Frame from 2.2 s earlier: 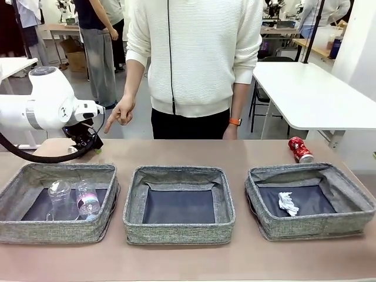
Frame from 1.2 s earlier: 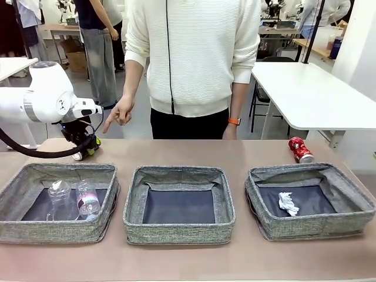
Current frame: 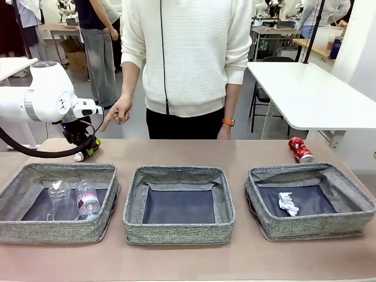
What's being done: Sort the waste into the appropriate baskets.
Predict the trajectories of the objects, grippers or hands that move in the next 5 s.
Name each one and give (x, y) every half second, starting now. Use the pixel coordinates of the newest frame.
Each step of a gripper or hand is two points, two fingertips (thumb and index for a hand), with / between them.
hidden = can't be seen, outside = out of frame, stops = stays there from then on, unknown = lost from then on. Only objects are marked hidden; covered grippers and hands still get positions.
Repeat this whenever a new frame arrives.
black and yellow drink can: (86, 150) (86, 149) (46, 133) (16, 121) (39, 110) (100, 79) (131, 43) (134, 34) stops
hand on the left: (120, 122)/(102, 131) (120, 120)/(101, 130) (130, 133)/(119, 142) (136, 143)/(131, 152) (132, 144)/(127, 152) (135, 144)/(130, 152) (150, 143)/(145, 152) (155, 143)/(150, 152) (157, 141)/(153, 150) (166, 133)/(165, 142) (174, 129)/(174, 139)
hand on the right: (218, 143)/(222, 152) (213, 142)/(217, 150) (210, 142)/(214, 150) (208, 142)/(212, 150) (208, 143)/(212, 151) (209, 143)/(213, 151) (216, 143)/(220, 151) (220, 144)/(223, 152) (222, 144)/(225, 152) stops
robot's left gripper: (90, 154)/(85, 152) (89, 153)/(85, 152) (66, 144)/(61, 142) (13, 126)/(7, 123) (29, 127)/(23, 124) (119, 84)/(108, 82) (151, 54)/(139, 52) (148, 41)/(136, 39) stops

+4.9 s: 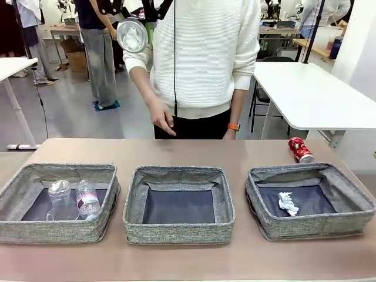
black and yellow drink can: (135, 31) (136, 35) (148, 73) (177, 160) (171, 184) (161, 206) (160, 205) (163, 203) stops
hand on the left: (172, 126)/(175, 135) (181, 136)/(170, 152) (180, 135)/(168, 150) (179, 135)/(168, 150) (179, 135)/(168, 150) (175, 132)/(165, 147) (160, 136)/(153, 148) (141, 143)/(137, 152) (138, 143)/(134, 152) (139, 143)/(135, 151) (146, 143)/(142, 152)
hand on the right: (223, 145)/(226, 153) (224, 144)/(227, 152) (224, 144)/(227, 152) (224, 144)/(227, 152) (224, 144)/(227, 152) (221, 144)/(224, 152) (213, 144)/(216, 152) (206, 144)/(209, 152) (206, 144)/(209, 153) (209, 143)/(212, 152) (217, 141)/(219, 149)
robot's left gripper: (149, 42)/(137, 40) (149, 42)/(137, 40) (159, 85)/(148, 83) (185, 169)/(176, 167) (198, 154)/(167, 146) (197, 156)/(168, 148) (203, 145)/(169, 140) (114, 79)/(86, 99) (32, 92)/(23, 130) (47, 85)/(34, 121) (45, 87)/(31, 122)

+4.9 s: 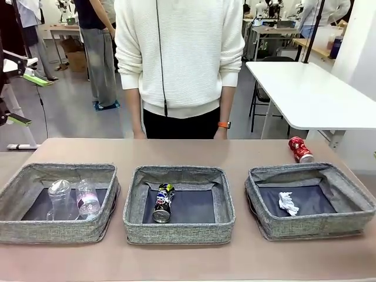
hand on the right: (214, 143)/(218, 152) (226, 132)/(223, 138) (267, 122)/(290, 130) (266, 122)/(289, 130) stops
robot's right gripper: outside outside outside outside (345, 151)/(336, 125) (345, 136)/(319, 132) (346, 132)/(321, 133) (327, 134)/(304, 135) (313, 144)/(293, 146) (316, 149)/(296, 151) (306, 154)/(303, 154)

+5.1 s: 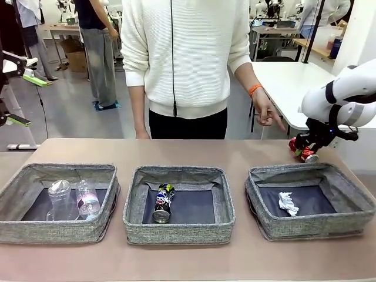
crushed red soda can: (303, 150) (305, 150) (307, 148) (316, 131) (315, 114) (297, 133) (223, 120) (192, 84) (196, 69) (187, 41) (184, 30)
hand on the left: (149, 142)/(144, 151) (147, 143)/(143, 152) (145, 143)/(141, 152) (140, 143)/(136, 152) (135, 143)/(131, 151) (132, 143)/(128, 151) (132, 142)/(128, 150) (132, 143)/(128, 151) (134, 143)/(130, 151) (142, 143)/(138, 151) (149, 143)/(145, 152)
hand on the right: (264, 121)/(286, 131) (263, 120)/(285, 130) (258, 120)/(280, 129) (237, 126)/(254, 133) (212, 141)/(217, 149) (207, 142)/(211, 150) (207, 140)/(211, 148) (208, 140)/(212, 149) (210, 142)/(214, 150) (215, 143)/(218, 151) (221, 145)/(224, 153)
robot's right gripper: (306, 154)/(302, 154) (307, 153)/(301, 154) (307, 154)/(301, 154) (321, 133)/(315, 131) (308, 123)/(300, 119) (296, 140)/(288, 135) (225, 123)/(216, 119) (197, 86)/(185, 82) (201, 74)/(188, 70) (195, 61)/(182, 56) (189, 38)/(176, 32)

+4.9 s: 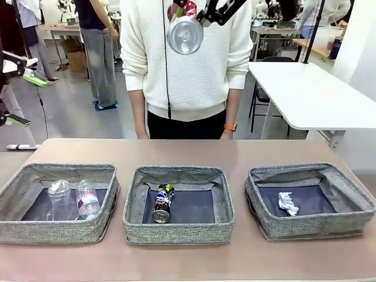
crushed red soda can: (184, 28) (184, 36) (185, 36) (185, 36) (185, 36) (190, 48) (188, 152) (189, 184) (191, 200) stops
hand on the right: (220, 145)/(223, 153) (222, 145)/(225, 154) (219, 143)/(222, 152) (205, 138)/(210, 151) (191, 132)/(199, 150) (183, 129)/(193, 148) (183, 129)/(193, 148) (182, 129)/(193, 148) (183, 129)/(193, 148) (183, 127)/(193, 147) (205, 135)/(210, 147)
robot's right gripper: (189, 35)/(175, 28) (190, 43)/(176, 36) (190, 43)/(176, 36) (190, 43)/(176, 36) (190, 43)/(176, 36) (194, 58)/(181, 53) (192, 178)/(182, 177) (190, 180)/(181, 180) (202, 178)/(177, 179) (204, 177)/(175, 179) (199, 174)/(168, 170)

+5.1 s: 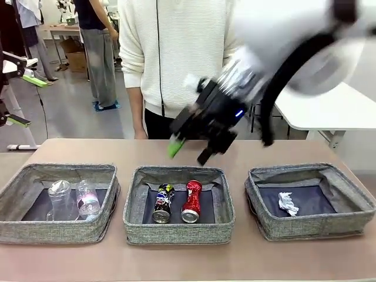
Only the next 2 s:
hand on the left: (147, 143)/(142, 151) (141, 143)/(136, 151) (135, 143)/(130, 151) (137, 143)/(133, 151) (142, 143)/(137, 151)
robot's right gripper: (201, 163)/(172, 153) (329, 117)/(346, 69) (341, 130)/(358, 83) (339, 124)/(356, 77) (339, 124)/(357, 77)

